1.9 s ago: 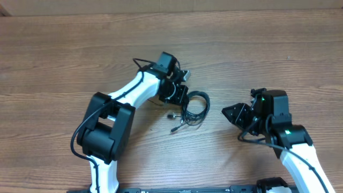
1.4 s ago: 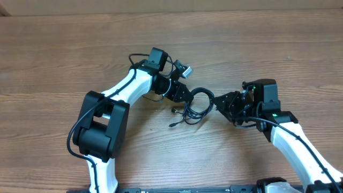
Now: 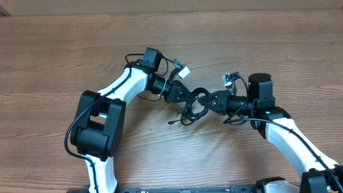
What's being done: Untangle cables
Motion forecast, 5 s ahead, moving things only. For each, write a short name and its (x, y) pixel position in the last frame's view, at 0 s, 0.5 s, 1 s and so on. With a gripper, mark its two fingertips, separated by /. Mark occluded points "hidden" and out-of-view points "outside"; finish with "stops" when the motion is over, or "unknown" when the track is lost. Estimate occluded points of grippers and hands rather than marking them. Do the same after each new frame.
black cable bundle: (193, 107) (197, 106) (205, 104) (205, 96) (197, 105) (195, 106) (194, 104) (196, 105) (203, 106) (206, 107) (205, 108)
robot's left gripper: (194, 98)/(195, 98) (189, 96)/(193, 99) (189, 99)/(193, 103) (188, 97)/(193, 103) (185, 96)/(189, 99) (186, 96)/(189, 98) (189, 96)/(189, 97) (185, 93)/(189, 96) (182, 93)/(187, 94) (189, 96)/(193, 100) (200, 104)/(204, 112)
robot's right gripper: (199, 100)/(200, 101) (204, 101)/(204, 101) (214, 99)/(214, 99) (211, 91)/(211, 91) (201, 106)/(201, 106) (199, 103)/(199, 103) (199, 101)/(199, 101) (200, 100)/(200, 100) (212, 103)/(212, 103) (214, 108)/(214, 108) (212, 107)/(212, 107)

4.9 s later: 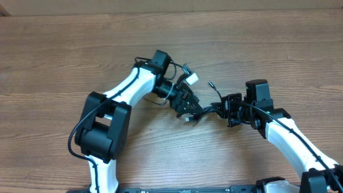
black cable bundle: (206, 108) (203, 108) (195, 102) (187, 96) stops
robot's left gripper: (199, 102)/(202, 110) (202, 109)/(202, 109) (192, 98)/(192, 98) (183, 92)/(183, 92) stops
robot's right gripper: (212, 107)/(212, 107) (212, 107)/(212, 107) (211, 98)/(213, 114) (211, 97)/(213, 110) (209, 93)/(211, 104) (204, 85)/(207, 94) (201, 87)/(203, 94) (197, 89)/(199, 95) stops

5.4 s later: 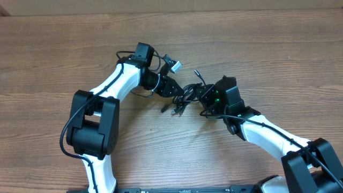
robot's right gripper: (195, 89)/(199, 94) (197, 87)/(200, 92) (198, 89)/(201, 94) (195, 88)/(198, 93) (194, 86)/(197, 91) (193, 87)/(197, 91) (192, 83)/(197, 89) (195, 82)/(200, 89) (196, 88)/(200, 94) (197, 89)/(202, 95) (197, 91)/(200, 95)

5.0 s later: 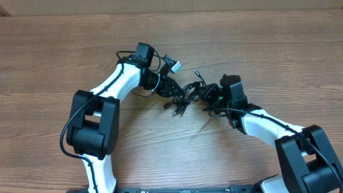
black cable bundle: (188, 94) (189, 95) (189, 95) (190, 95) (189, 94) (191, 95) (193, 97) (197, 99) (197, 99) (197, 98) (194, 92)
robot's left gripper: (183, 92)/(183, 93) (180, 91)/(186, 94) (182, 92)/(189, 97) (188, 96)/(189, 97) (183, 92)/(184, 92) (180, 91)/(180, 91) (179, 91)/(179, 91) (179, 91)/(179, 92) (184, 93)/(184, 93) (186, 95)/(186, 95) (175, 88)/(175, 88)
robot's right gripper: (197, 91)/(200, 95) (195, 95)/(195, 95) (195, 95)/(195, 95) (195, 95)/(195, 95) (196, 94)/(196, 94) (218, 96)/(218, 96) (220, 96)/(220, 96) (231, 97)/(232, 97) (228, 96)/(230, 100) (222, 90)/(224, 100) (216, 100)/(216, 100)

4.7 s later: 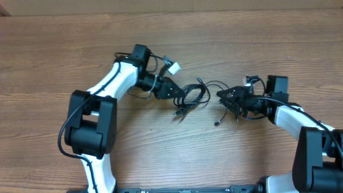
black cable bundle: (197, 97) (192, 89) (190, 86) (195, 89) (201, 92) (196, 88) (190, 83) (189, 83) (190, 83) (195, 88) (205, 94)
robot's left gripper: (183, 93)/(183, 93) (176, 87)/(176, 87) (177, 87)/(177, 87) (185, 92)/(185, 92) (198, 101)/(198, 101) (183, 89)/(183, 89) (177, 86)/(177, 86) (177, 86)/(177, 86) (177, 86)/(177, 86) (191, 95)/(191, 95) (201, 102)/(201, 102)
robot's right gripper: (217, 96)/(219, 100) (220, 85)/(220, 85) (209, 71)/(222, 82) (207, 59)/(220, 67) (205, 50)/(215, 55) (223, 62)/(227, 75) (212, 96)/(215, 99) (201, 91)/(207, 98) (200, 85)/(209, 95) (210, 59)/(218, 69) (203, 55)/(212, 62)

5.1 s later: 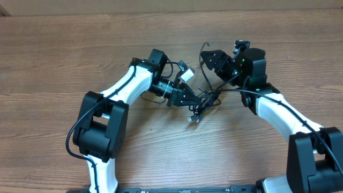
black cable bundle: (207, 95) (206, 95) (206, 92) (192, 84) (186, 83) (180, 82) stops
robot's left gripper: (201, 102)/(201, 102) (199, 100)/(199, 100) (197, 97)/(197, 97) (186, 88)/(186, 88) (181, 87)/(181, 87) (169, 85)/(169, 85) (160, 87)/(160, 87) (162, 91)/(165, 90) (163, 90)/(166, 90) (163, 90)/(166, 90) (166, 89)/(168, 89)
robot's right gripper: (203, 55)/(213, 62) (218, 68)/(227, 82) (218, 89)/(231, 101) (209, 101)/(221, 107) (197, 99)/(207, 104) (192, 96)/(201, 102) (190, 99)/(197, 104) (187, 92)/(195, 97) (191, 84)/(198, 89) (190, 79)/(196, 84) (195, 72)/(195, 72)

